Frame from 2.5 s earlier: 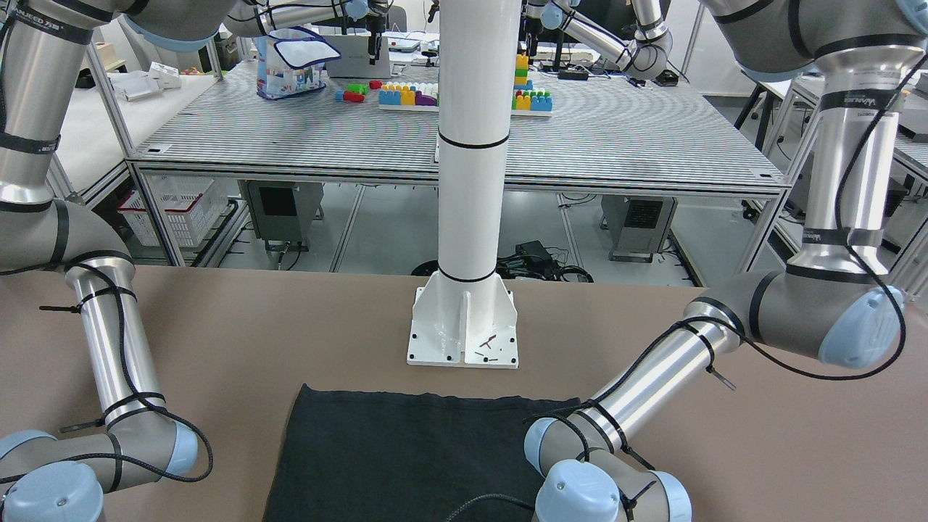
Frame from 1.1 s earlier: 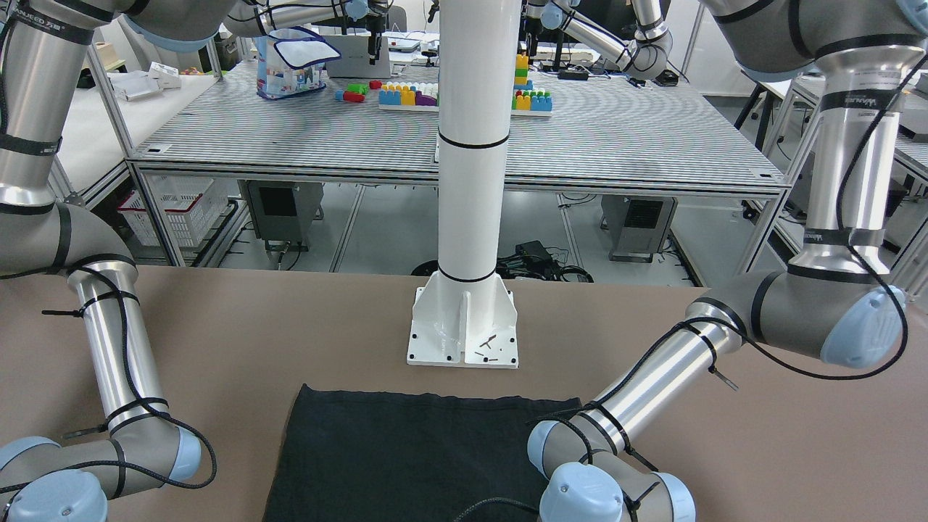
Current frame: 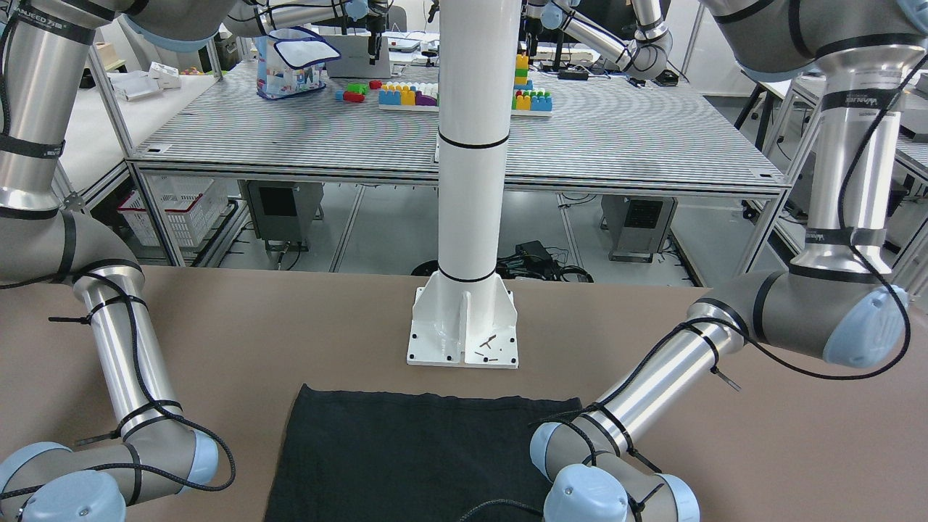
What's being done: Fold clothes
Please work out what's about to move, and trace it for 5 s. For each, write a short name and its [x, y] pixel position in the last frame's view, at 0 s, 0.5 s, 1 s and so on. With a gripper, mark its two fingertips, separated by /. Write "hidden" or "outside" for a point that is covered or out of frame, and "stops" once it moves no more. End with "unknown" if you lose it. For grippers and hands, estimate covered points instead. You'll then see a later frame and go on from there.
left gripper: outside outside outside outside outside outside [284, 499]/[338, 505] [283, 462]/[334, 466] [281, 400]/[328, 400] stops
right gripper: outside outside outside outside outside outside [545, 521]/[600, 521] [554, 479]/[604, 484] [570, 407]/[608, 420] [568, 405]/[598, 414] [566, 403]/[588, 408]

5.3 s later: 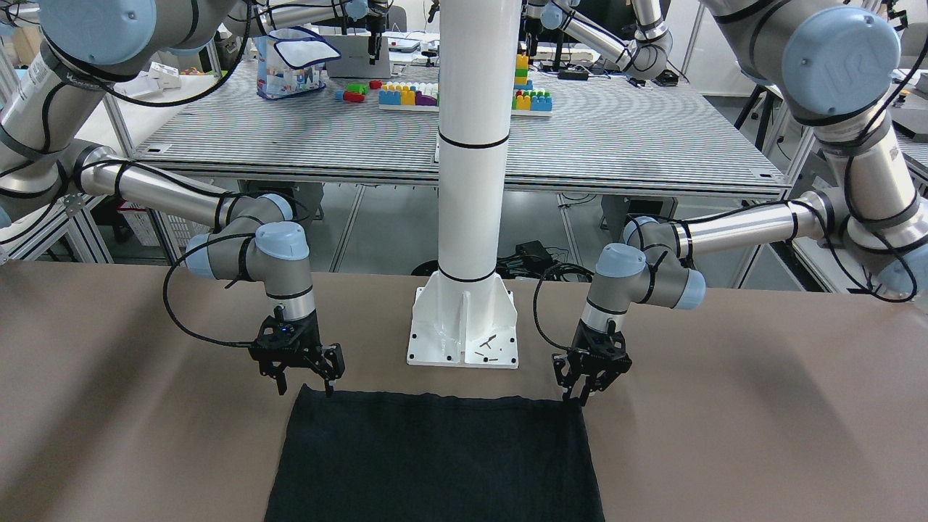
black T-shirt: [436, 461] [436, 461] [436, 461] [436, 461] [436, 461] [437, 460] [438, 459] [438, 454] [444, 434] [449, 413] [453, 412]
left gripper: [281, 393]/[329, 394] [285, 391]/[326, 393] [289, 390]/[322, 391] [293, 388]/[319, 390] [296, 387]/[316, 389] [300, 387]/[314, 388] [305, 386]/[312, 386] [303, 390]/[309, 390] [309, 344]/[315, 344] [316, 298]/[320, 298] [312, 296]/[317, 296]
right gripper: [566, 402]/[583, 405] [566, 402]/[579, 404] [566, 403]/[575, 404] [567, 403]/[571, 403] [567, 403]/[571, 403] [566, 396]/[571, 396] [566, 386]/[571, 386] [566, 383]/[571, 383] [568, 337]/[574, 337] [570, 292]/[576, 292] [581, 294]/[587, 294]

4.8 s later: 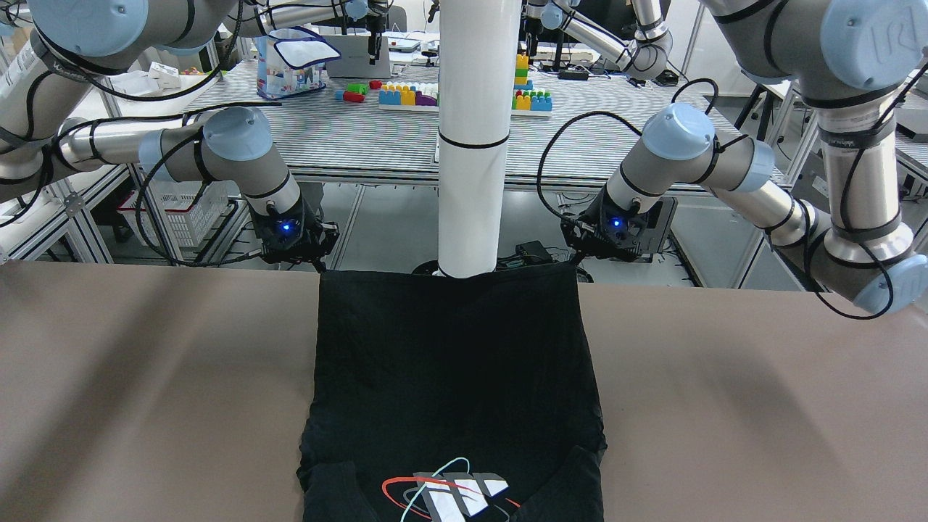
black T-shirt: [452, 402] [453, 427] [455, 452] [456, 470] [457, 476] stops
left gripper: [319, 271]/[323, 271] [303, 329]/[307, 329] [286, 387]/[291, 387] [272, 440]/[279, 440] [263, 486]/[273, 486] [252, 521]/[271, 521] [238, 521]/[282, 521] [233, 521]/[288, 521] stops
right gripper: [571, 265]/[577, 265] [593, 334]/[600, 334] [615, 402]/[622, 402] [629, 445]/[637, 445] outside outside outside outside [596, 475]/[653, 490] [597, 468]/[641, 480] [598, 461]/[629, 469]

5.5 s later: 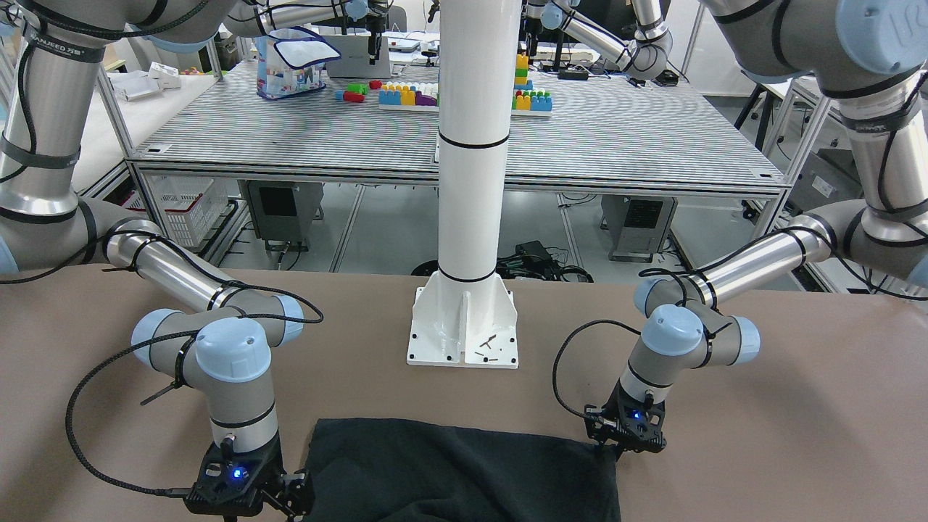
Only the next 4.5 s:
black T-shirt: [458, 480] [461, 481] [463, 484] [465, 488] [466, 492] stops
left gripper: [231, 521]/[293, 521] [231, 521]/[293, 521] [231, 521]/[293, 521] [231, 521]/[292, 521] [231, 521]/[292, 521] [247, 516]/[306, 520] [284, 503]/[337, 515] [316, 495]/[363, 510] [336, 495]/[372, 503] [348, 496]/[378, 499]

